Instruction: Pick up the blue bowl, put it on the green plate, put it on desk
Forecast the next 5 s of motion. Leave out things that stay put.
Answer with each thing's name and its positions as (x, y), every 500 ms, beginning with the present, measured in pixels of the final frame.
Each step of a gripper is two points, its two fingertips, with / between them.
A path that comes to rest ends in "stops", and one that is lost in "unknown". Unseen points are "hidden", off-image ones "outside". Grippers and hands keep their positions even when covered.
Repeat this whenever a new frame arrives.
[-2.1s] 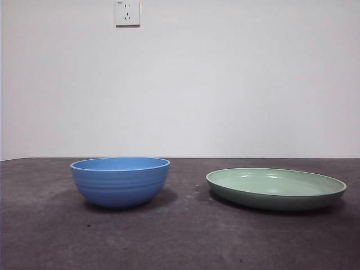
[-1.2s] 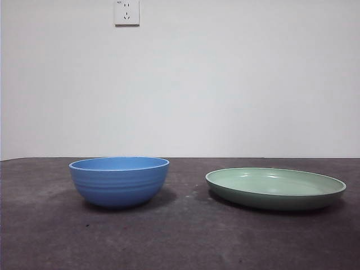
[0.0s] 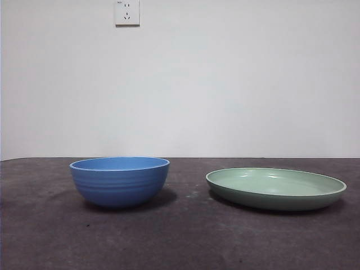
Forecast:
blue bowl: (120, 182) (120, 182) (120, 182) (120, 182) (120, 182) (120, 182) (120, 182) (120, 182) (120, 182) (123, 156) (163, 98)
left gripper: outside outside outside outside (7, 63)/(46, 33) (42, 103)/(82, 87) (61, 150)/(101, 142) (67, 176)/(103, 170) (77, 179)/(91, 176) (86, 152)/(93, 150) (125, 95)/(132, 93)

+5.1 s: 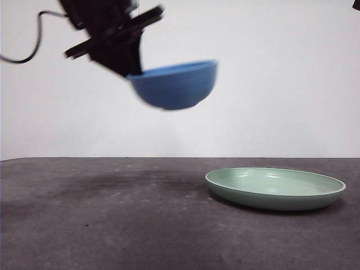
blue bowl: (173, 84) (222, 92) (255, 141) (265, 173) stops
left gripper: (134, 82)/(141, 80) (183, 93)/(189, 91) (216, 140)/(222, 138) (224, 168)/(233, 164) (218, 141)/(234, 136) (156, 36)/(167, 29) (105, 18)/(118, 1) (93, 38)/(108, 16) (95, 59)/(108, 35) stops
right gripper: outside outside outside outside outside outside outside outside outside (324, 154)/(357, 162) (321, 187)/(338, 190)

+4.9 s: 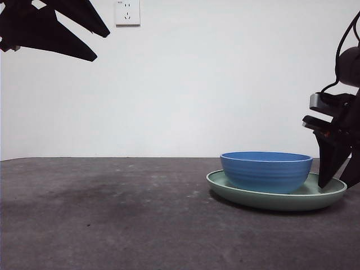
blue bowl: (266, 174) (260, 166) (223, 131) (165, 135) (160, 165) (160, 174) stops
green plate: (276, 189) (271, 181) (234, 147) (173, 152) (168, 181) (167, 189) stops
left gripper: (95, 59)/(108, 35) (94, 59)/(107, 35) (94, 59)/(107, 36) (93, 60)/(107, 36) (91, 62)/(105, 37) (91, 62)/(105, 38) (91, 62)/(105, 38) (91, 62)/(105, 38) (91, 61)/(104, 38) (93, 58)/(102, 42) (96, 53)/(100, 47)
right gripper: (321, 187)/(339, 191) (320, 178)/(325, 180) (285, 139)/(290, 141) (228, 146)/(232, 148) (223, 175)/(228, 178) (226, 152)/(241, 160) (256, 91)/(272, 103) (296, 20)/(311, 40) (299, 20)/(313, 40) (301, 23)/(311, 37) (303, 27)/(308, 32)

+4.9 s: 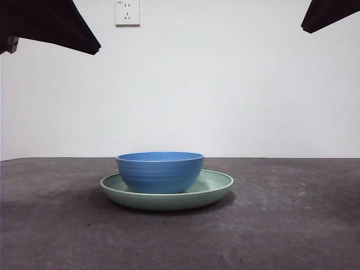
left gripper: (96, 53)/(100, 47) (95, 52)/(99, 46) (78, 11)/(82, 6) outside outside outside outside outside outside outside outside

